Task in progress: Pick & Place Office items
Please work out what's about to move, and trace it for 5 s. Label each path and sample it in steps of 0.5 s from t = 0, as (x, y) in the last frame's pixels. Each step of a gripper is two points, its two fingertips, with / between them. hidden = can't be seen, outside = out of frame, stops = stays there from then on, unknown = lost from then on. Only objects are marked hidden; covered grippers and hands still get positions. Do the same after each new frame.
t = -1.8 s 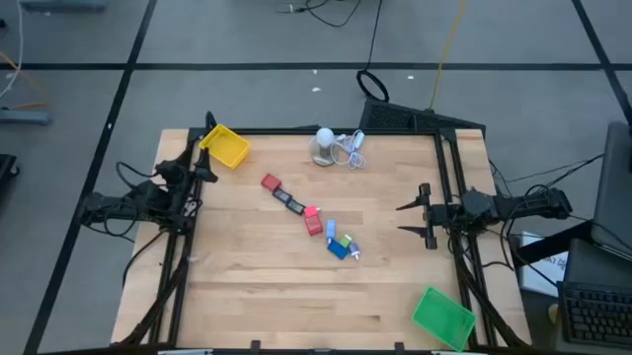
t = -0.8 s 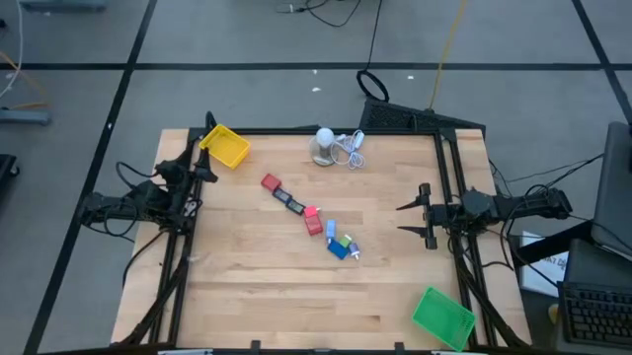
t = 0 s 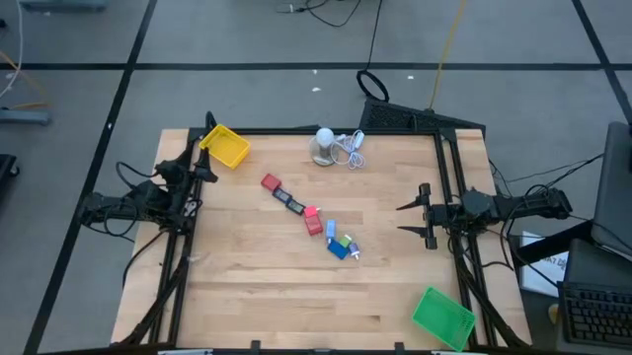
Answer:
small purple stamp: (354, 250) (354, 250) (354, 250) (354, 250) (354, 250) (354, 250) (354, 250) hidden hidden hidden (372, 243)
robot's right gripper: (398, 226)/(396, 210) (398, 226)/(396, 210) (401, 227)/(398, 212) (405, 207)/(402, 195) (385, 209)/(384, 193) (349, 243)/(354, 224) (350, 249)/(356, 231) (352, 257)/(358, 239) (355, 253)/(360, 236) (358, 247)/(360, 239) (363, 238)/(365, 229)

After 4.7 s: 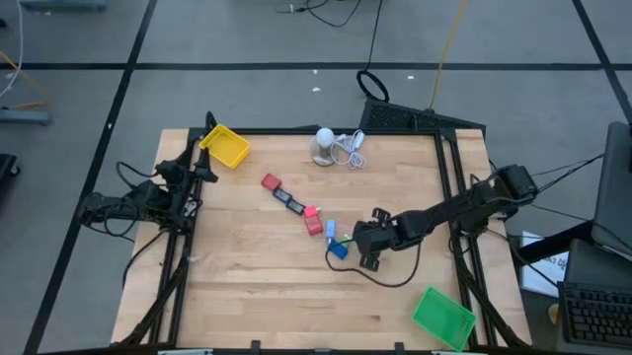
small purple stamp: hidden (372, 243) (396, 277) (418, 303) (431, 310) hidden hidden hidden (436, 325) stops
robot's right gripper: (361, 243)/(363, 235) (368, 247)/(370, 239) (390, 284)/(390, 275) (422, 310)/(424, 302) (432, 318)/(436, 311) (432, 320)/(438, 311) (431, 319)/(436, 310) (421, 326)/(425, 318) (402, 322)/(403, 312) (385, 304)/(385, 293) (375, 289)/(374, 277)

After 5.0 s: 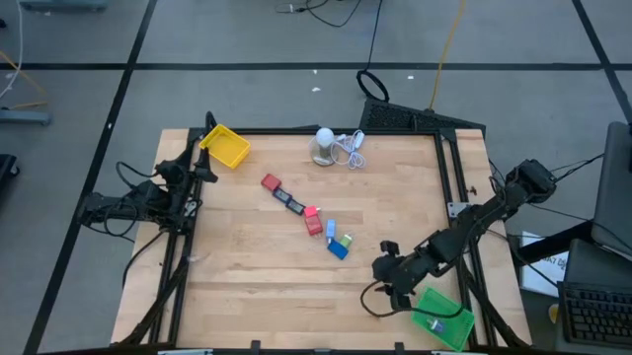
small light green stamp: (345, 241) (345, 241) (345, 241) hidden hidden hidden (346, 243) (348, 248) (350, 253) stops
robot's right gripper: (375, 289)/(374, 277) (362, 274)/(360, 263) (335, 261)/(333, 249) (319, 258)/(318, 246) (326, 245)/(325, 226) (343, 240)/(340, 223) (346, 245)/(342, 230) (354, 260)/(349, 245) (350, 258)/(347, 242) (353, 262)/(350, 246) (352, 262)/(350, 246)

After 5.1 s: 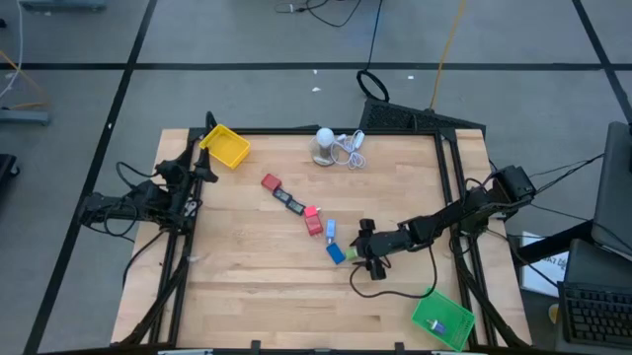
small light green stamp: (351, 253) (351, 253) (351, 253) (351, 252) (352, 251) (356, 248) (363, 243) (370, 238) (377, 234) (380, 232) (381, 238)
robot's right gripper: (352, 262)/(350, 246) (352, 260)/(350, 247) (352, 258)/(350, 249) (351, 256)/(350, 248) (351, 255)/(349, 246) (358, 251)/(356, 242) (365, 246)/(363, 237) (372, 242)/(371, 233) (380, 237)/(378, 228) stops

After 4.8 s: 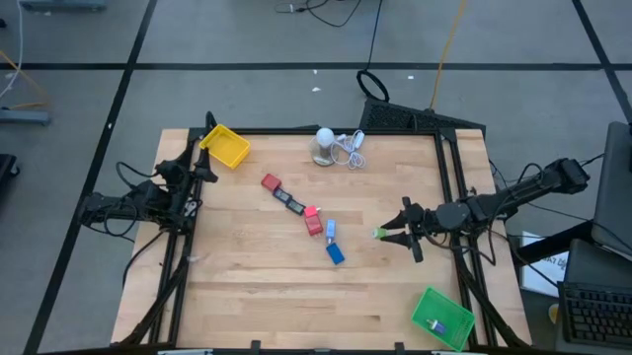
small light green stamp: (379, 233) (384, 247) (390, 268) (401, 301) (415, 322) (438, 327) (443, 313) (439, 303) (437, 301) (437, 301) (439, 306)
robot's right gripper: (381, 237)/(380, 230) (384, 246)/(381, 239) (398, 274)/(393, 267) (406, 306)/(401, 298) (410, 326)/(411, 321) (442, 331)/(449, 328) (439, 311)/(446, 307) (433, 302)/(441, 298) (427, 302)/(435, 297) stops

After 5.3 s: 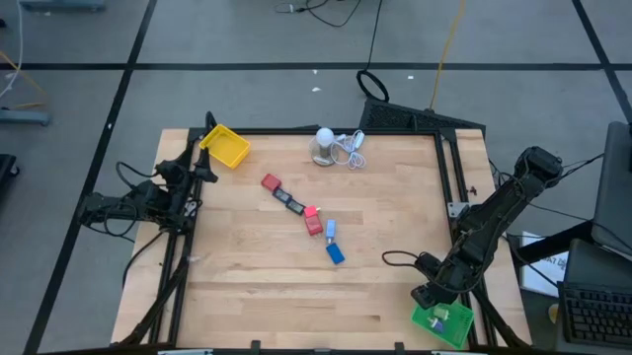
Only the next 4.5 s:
robot's right gripper: (425, 305)/(435, 299) (412, 311)/(420, 305) (394, 301)/(398, 292) (387, 290)/(387, 279) (378, 276)/(376, 262) (360, 255)/(360, 242) (352, 248)/(350, 235) (336, 256)/(340, 238) (334, 260)/(341, 244) (341, 251)/(346, 237)

